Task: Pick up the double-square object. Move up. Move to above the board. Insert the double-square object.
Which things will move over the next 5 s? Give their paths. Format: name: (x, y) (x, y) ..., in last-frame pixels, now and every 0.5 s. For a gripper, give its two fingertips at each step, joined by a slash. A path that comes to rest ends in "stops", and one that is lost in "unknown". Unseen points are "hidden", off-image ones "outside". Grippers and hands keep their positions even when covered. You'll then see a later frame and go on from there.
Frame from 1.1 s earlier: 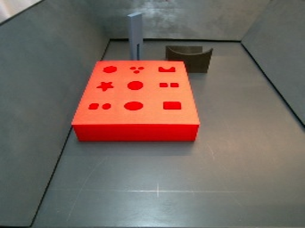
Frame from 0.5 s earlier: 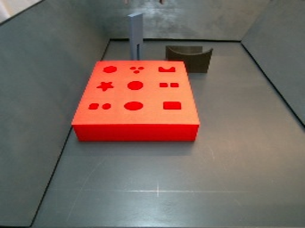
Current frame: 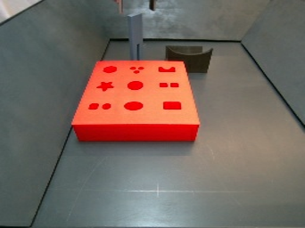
blue-gray double-square peg: (136, 41) (136, 41) (136, 41) (135, 41) (135, 40) (135, 31) (133, 13) (133, 0) (136, 0) (140, 0) (145, 4)
gripper: (152, 10)/(124, 13) (145, 18)/(122, 24) (146, 27)/(125, 34) (140, 29)/(131, 32) (141, 27)/(131, 30) (141, 16)/(131, 19) outside outside outside outside outside

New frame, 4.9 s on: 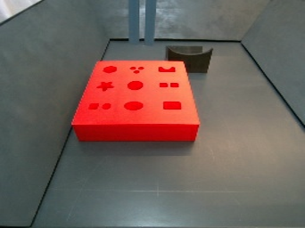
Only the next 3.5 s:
blue-gray double-square peg: (142, 0) (155, 20) (164, 28) (173, 35) (179, 42) (175, 48) (172, 52) (168, 56)
gripper: outside outside (169, 30)/(149, 29) (183, 24)/(162, 23) (193, 28)/(173, 28) (188, 33)/(168, 34) (188, 35)/(168, 35) (178, 49)/(159, 48)

